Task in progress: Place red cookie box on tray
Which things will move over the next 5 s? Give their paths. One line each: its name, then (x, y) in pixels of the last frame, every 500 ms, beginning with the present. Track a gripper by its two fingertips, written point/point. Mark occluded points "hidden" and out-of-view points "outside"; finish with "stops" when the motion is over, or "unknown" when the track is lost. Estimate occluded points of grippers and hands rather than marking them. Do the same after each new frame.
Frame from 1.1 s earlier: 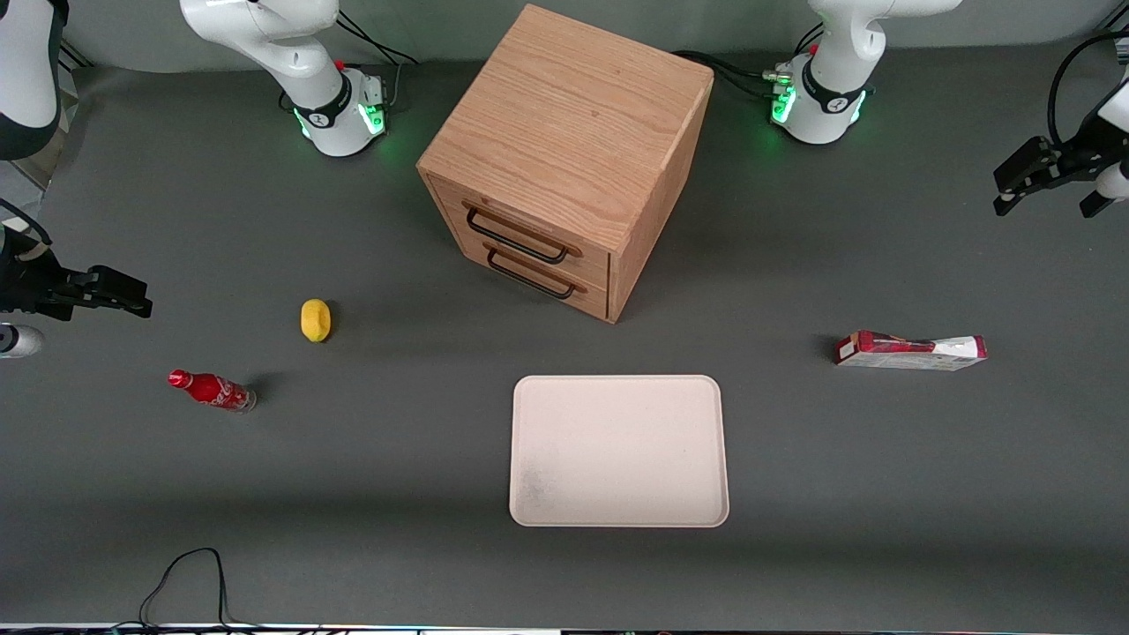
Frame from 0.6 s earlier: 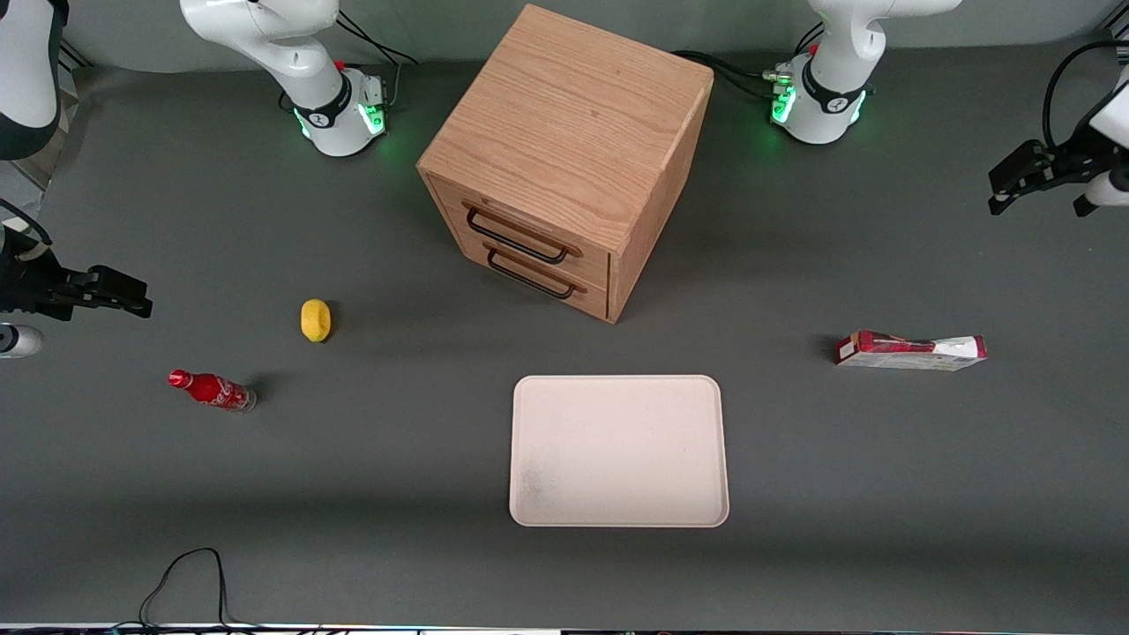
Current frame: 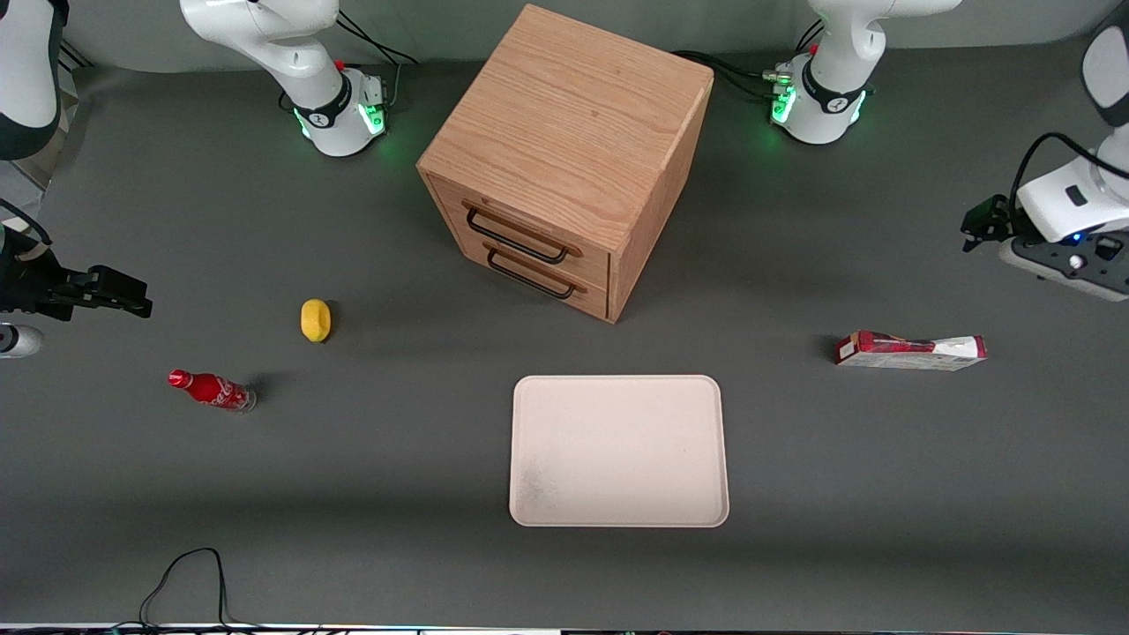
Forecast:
red cookie box: (910, 351) (910, 351) (910, 351) (910, 352) (909, 354) (909, 354) (902, 364) (838, 392) (749, 424) (717, 438) (713, 439)
gripper: (967, 246)/(1036, 270) (970, 286)/(1015, 331) (938, 315)/(964, 363) (913, 329)/(933, 375) (905, 342)/(914, 361) (913, 351)/(914, 352) (918, 354)/(920, 355) (835, 399)/(837, 399) (743, 426)/(745, 426) (716, 439)/(718, 439) (705, 449)/(741, 446)

